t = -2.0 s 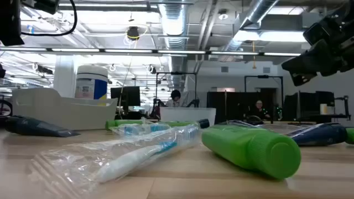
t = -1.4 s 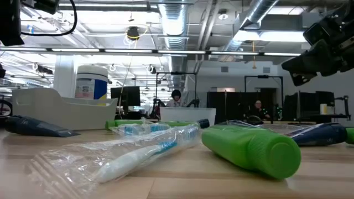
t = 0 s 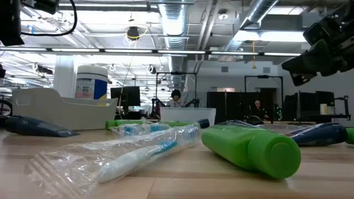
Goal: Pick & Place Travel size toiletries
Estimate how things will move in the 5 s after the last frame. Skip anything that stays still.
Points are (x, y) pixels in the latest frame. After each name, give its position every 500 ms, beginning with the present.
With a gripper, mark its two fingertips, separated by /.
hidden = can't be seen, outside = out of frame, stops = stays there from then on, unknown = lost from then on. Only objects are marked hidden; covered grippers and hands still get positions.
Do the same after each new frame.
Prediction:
dark gray toiletry tube: hidden hidden hidden hidden hidden hidden hidden (253, 116) (213, 72) (193, 90) (195, 94)
robot's right gripper: (282, 68)/(282, 68) (284, 67)/(284, 67) (282, 68)/(282, 68) (265, 2)/(263, 15) (235, 57)/(245, 63) (236, 114)/(248, 115) (240, 131)/(249, 130) (250, 116)/(250, 116) (207, 72)/(208, 73) (190, 91)/(191, 91) (193, 96)/(193, 96)

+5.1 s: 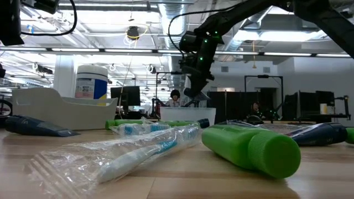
dark gray toiletry tube: (196, 95) (190, 93) (190, 108) hidden hidden hidden hidden hidden hidden hidden hidden
robot's right gripper: (192, 96)/(193, 96) (187, 95)/(187, 95) (189, 111)/(189, 110) (197, 87)/(198, 87) (238, 42)/(239, 47) (246, 79)/(246, 82) (238, 120)/(236, 120) (237, 126)/(235, 126) (227, 123)/(226, 123) (230, 132)/(228, 131) (239, 130)/(238, 130)

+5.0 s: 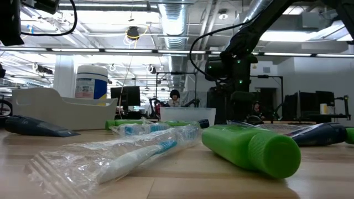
dark gray toiletry tube: hidden (216, 83) (181, 87) (184, 106) hidden hidden hidden hidden hidden hidden hidden
robot's right gripper: (239, 130)/(238, 130) (221, 86)/(220, 87) (188, 92)/(188, 92) (190, 107)/(190, 107) (196, 79)/(196, 82) (229, 22)/(226, 32) (243, 70)/(234, 75) (249, 121)/(235, 121) (237, 123)/(228, 122) (225, 108)/(217, 108) (222, 113)/(215, 113)

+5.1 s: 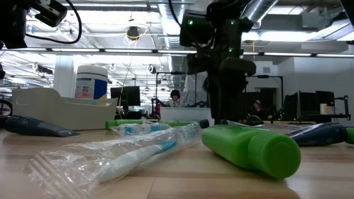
dark gray toiletry tube: (236, 126) (236, 126) (237, 122) (218, 100) (186, 84) (179, 104) hidden hidden hidden hidden hidden
robot's right gripper: (223, 118)/(216, 119) (228, 137)/(221, 135) (225, 133)/(222, 132) (198, 88)/(198, 89) (173, 74)/(175, 74) (176, 98)/(177, 96) (190, 84)/(193, 84) (220, 56)/(226, 62) (252, 76)/(252, 87) (333, 86)/(309, 97) outside/(325, 130)

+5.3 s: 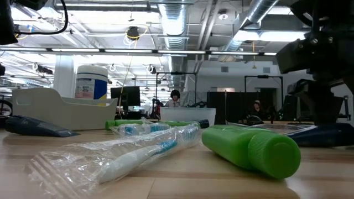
navy blue toiletry tube: (322, 135) (286, 97) (249, 59) (211, 78) (204, 92) (200, 101) hidden hidden hidden hidden hidden
robot's right gripper: outside/(324, 138) (341, 138)/(327, 138) (265, 62)/(261, 66) (214, 80)/(217, 81) (205, 99)/(209, 99) (205, 99)/(212, 99) (213, 65)/(222, 68) (218, 90)/(220, 91) (201, 109)/(202, 107) (203, 122)/(204, 119) (204, 118)/(204, 114)

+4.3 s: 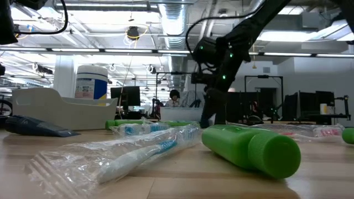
robot's right gripper: (202, 122)/(203, 119) (205, 121)/(204, 118) (205, 118)/(206, 115) (206, 123)/(205, 120) (201, 110)/(201, 107) (201, 110)/(200, 108) (201, 112)/(201, 110) (202, 115)/(202, 113) (206, 121)/(206, 119) (198, 116)/(197, 115) (198, 112)/(200, 110)

